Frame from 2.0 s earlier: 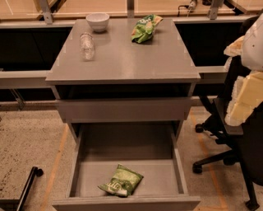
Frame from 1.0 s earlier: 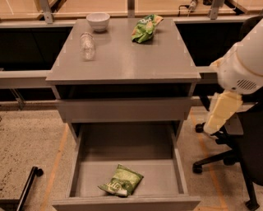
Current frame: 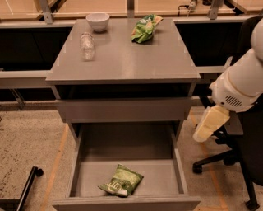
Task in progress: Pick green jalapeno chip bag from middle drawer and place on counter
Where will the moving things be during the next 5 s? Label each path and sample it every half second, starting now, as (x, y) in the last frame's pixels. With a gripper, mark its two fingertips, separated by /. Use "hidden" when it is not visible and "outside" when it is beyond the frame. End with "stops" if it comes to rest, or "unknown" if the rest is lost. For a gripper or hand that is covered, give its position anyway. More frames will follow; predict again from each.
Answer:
robot gripper with yellow fingers: (198, 139)/(210, 87) (185, 145)/(202, 102) (173, 152)/(194, 117) (166, 153)/(189, 122) (154, 156)/(182, 132) (144, 158)/(177, 141) (136, 159)/(173, 148) (134, 160)/(172, 153) (131, 163)/(167, 162) (126, 166)/(161, 172) (118, 171)/(153, 180)

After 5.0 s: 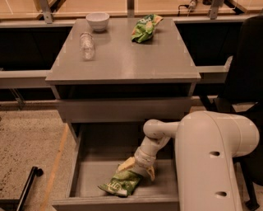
green jalapeno chip bag: (122, 181) (122, 182) (121, 184) (120, 186) (124, 181) (131, 173) (139, 162) (155, 144) (166, 124) (174, 102) (177, 96)
robot gripper with yellow fingers: (118, 171)/(153, 180) (116, 176)/(149, 188) (120, 183)/(146, 190) (124, 184)/(136, 187) (129, 179)/(136, 180) (136, 170)/(141, 170) (143, 159)/(147, 159) (158, 140)/(162, 139) (167, 119)/(171, 119) (174, 99)/(177, 98) (176, 92)/(180, 91)

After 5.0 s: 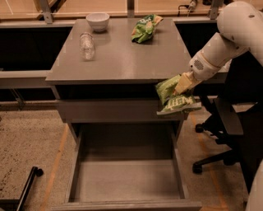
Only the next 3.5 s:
green jalapeno chip bag: (177, 96) (174, 94) (171, 85) (169, 68) (166, 52) (163, 47) (161, 41) (166, 54)
robot gripper with yellow fingers: (176, 92)/(180, 91) (173, 90)/(177, 89) (170, 78)/(173, 77) (169, 62)/(172, 60) (167, 46)/(170, 44) (164, 40)/(168, 39) (162, 35)/(165, 33) (156, 37)/(169, 26)

